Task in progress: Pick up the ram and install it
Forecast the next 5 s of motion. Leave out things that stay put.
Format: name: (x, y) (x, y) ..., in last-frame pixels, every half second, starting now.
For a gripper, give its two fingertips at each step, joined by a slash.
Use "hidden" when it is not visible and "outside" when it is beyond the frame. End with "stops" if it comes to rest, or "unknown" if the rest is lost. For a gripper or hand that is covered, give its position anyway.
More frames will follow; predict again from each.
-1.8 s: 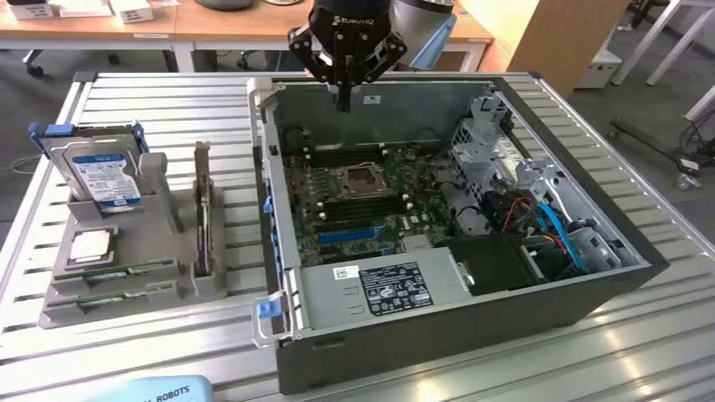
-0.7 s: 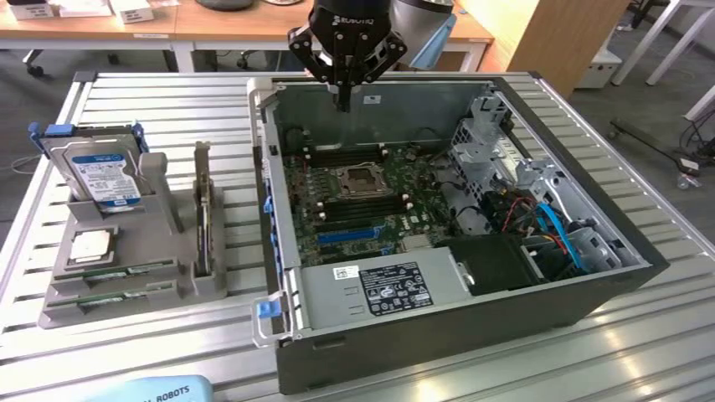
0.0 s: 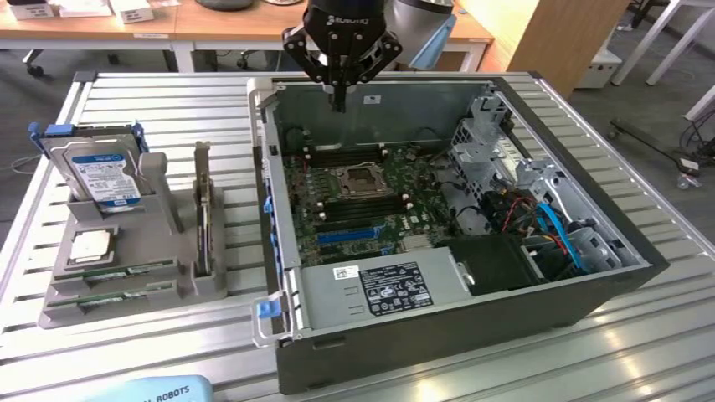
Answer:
gripper: (336, 107)/(336, 107) (329, 107)/(329, 107) (320, 107)/(320, 107) (311, 108)/(310, 108) (299, 108)/(298, 108) (288, 108)/(287, 108) (276, 109)/(276, 109) (264, 109)/(264, 109) (253, 110)/(252, 110) (239, 110)/(239, 110) (225, 111)/(225, 111)

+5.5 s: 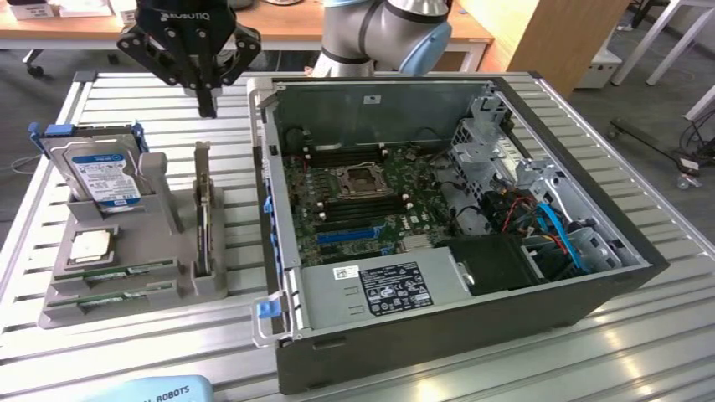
gripper: (212, 111)/(212, 111) (199, 111)/(198, 111) (185, 112)/(185, 112) (171, 113)/(171, 113) (157, 113)/(156, 113) (143, 114)/(142, 114) (128, 114)/(128, 114) (114, 115)/(114, 115) (101, 115)/(101, 115) (95, 115)/(95, 115) (95, 115)/(95, 115)

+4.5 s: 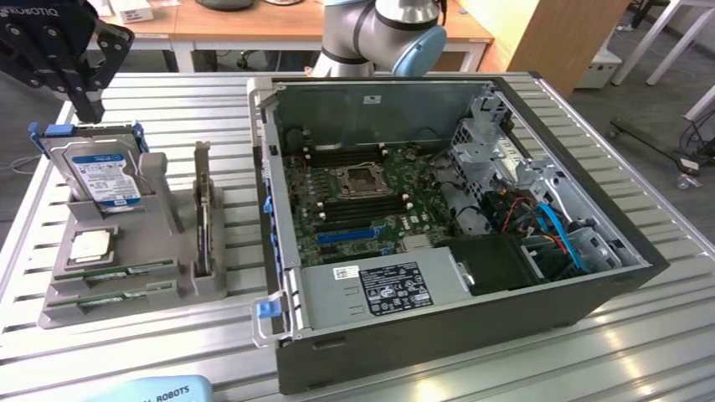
gripper: (95, 115)/(95, 115) (95, 115)/(95, 115) (94, 117)/(94, 117) (93, 121)/(93, 121) (91, 125)/(91, 125) (90, 129)/(89, 129) (88, 131)/(88, 131) (88, 132)/(88, 132) stops

